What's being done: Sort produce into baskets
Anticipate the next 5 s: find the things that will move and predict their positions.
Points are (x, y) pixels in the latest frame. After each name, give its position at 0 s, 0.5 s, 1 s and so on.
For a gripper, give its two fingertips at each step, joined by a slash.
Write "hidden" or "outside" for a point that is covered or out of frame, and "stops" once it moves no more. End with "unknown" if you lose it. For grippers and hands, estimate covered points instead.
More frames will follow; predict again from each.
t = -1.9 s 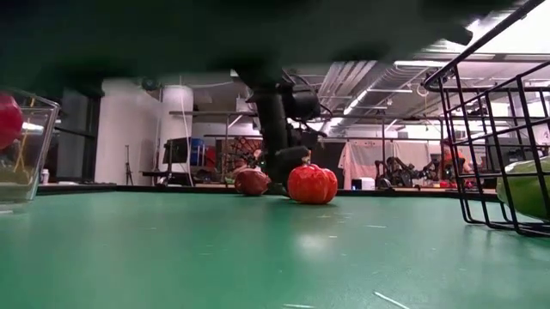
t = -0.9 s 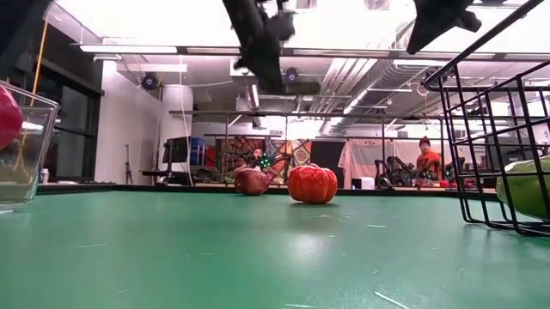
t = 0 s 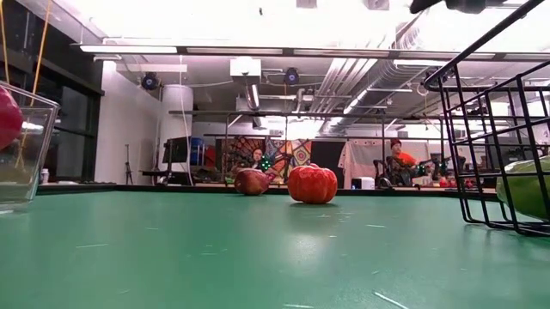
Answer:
red ribbed tomato: (312, 185) (312, 185) (312, 185) (312, 185) (312, 185) (312, 185) (312, 183) (306, 160) (251, 58) (218, 9) (209, 0)
robot's right gripper: (411, 11)/(411, 11) outside outside outside outside/(374, 35) (295, 112)/(321, 129) (297, 172)/(320, 172) (293, 213)/(321, 213) (219, 48)/(233, 84) outside/(174, 20) outside/(176, 16)

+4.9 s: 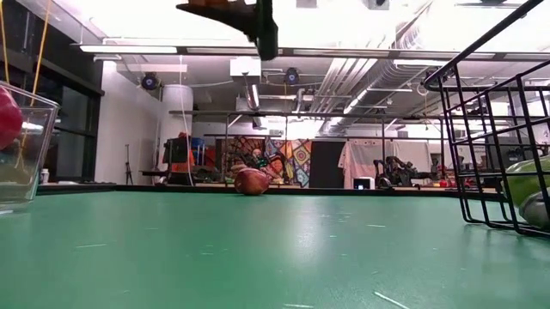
red ribbed tomato: (209, 0) hidden (529, 21) hidden hidden hidden hidden hidden hidden hidden hidden
dark red pomegranate: (252, 182) (252, 182) (252, 182) (252, 182) (252, 182) (252, 182) (252, 182) (250, 181) (244, 167) (251, 130) hidden
robot's left gripper: outside outside outside outside (241, 70)/(257, 58) (246, 116)/(260, 109) (244, 160)/(261, 158) (249, 177)/(267, 177) (241, 183)/(255, 183) (232, 116)/(239, 104) (125, 8)/outside
robot's right gripper: outside/(173, 7) outside/(347, 15) outside outside/(502, 14) outside/(420, 33) (376, 20)/(399, 53) (355, 42)/(387, 68) (353, 46)/(383, 71) (352, 45)/(382, 71) (367, 50)/(394, 73) (388, 35)/(403, 62)

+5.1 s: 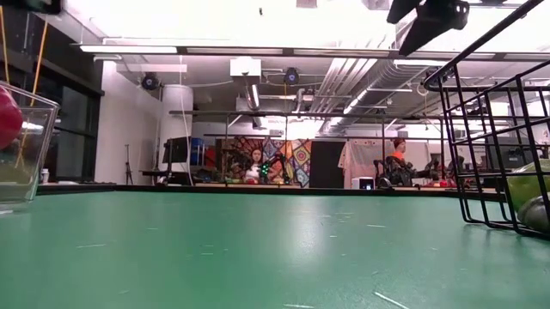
robot's left gripper: outside outside outside outside outside outside (162, 23)/(161, 21) (148, 55)/(148, 55) (149, 56)/(149, 56) (150, 59)/(150, 59) (143, 51)/(143, 51)
robot's right gripper: (390, 27)/(403, 57) outside/(406, 38) (379, 6)/(403, 46) outside/(393, 24) outside outside outside/(390, 12) (415, 19)/(423, 33) (425, 63)/(425, 63) (428, 87)/(428, 87) (425, 92)/(425, 92)

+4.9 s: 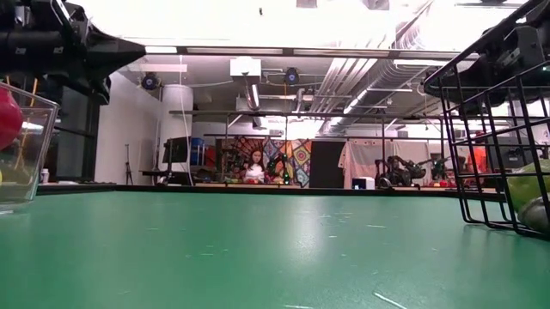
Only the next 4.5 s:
robot's left gripper: (145, 51)/(145, 51) (139, 67)/(139, 67) stops
robot's right gripper: (425, 91)/(425, 91) (426, 90)/(426, 90) (432, 77)/(432, 77) stops

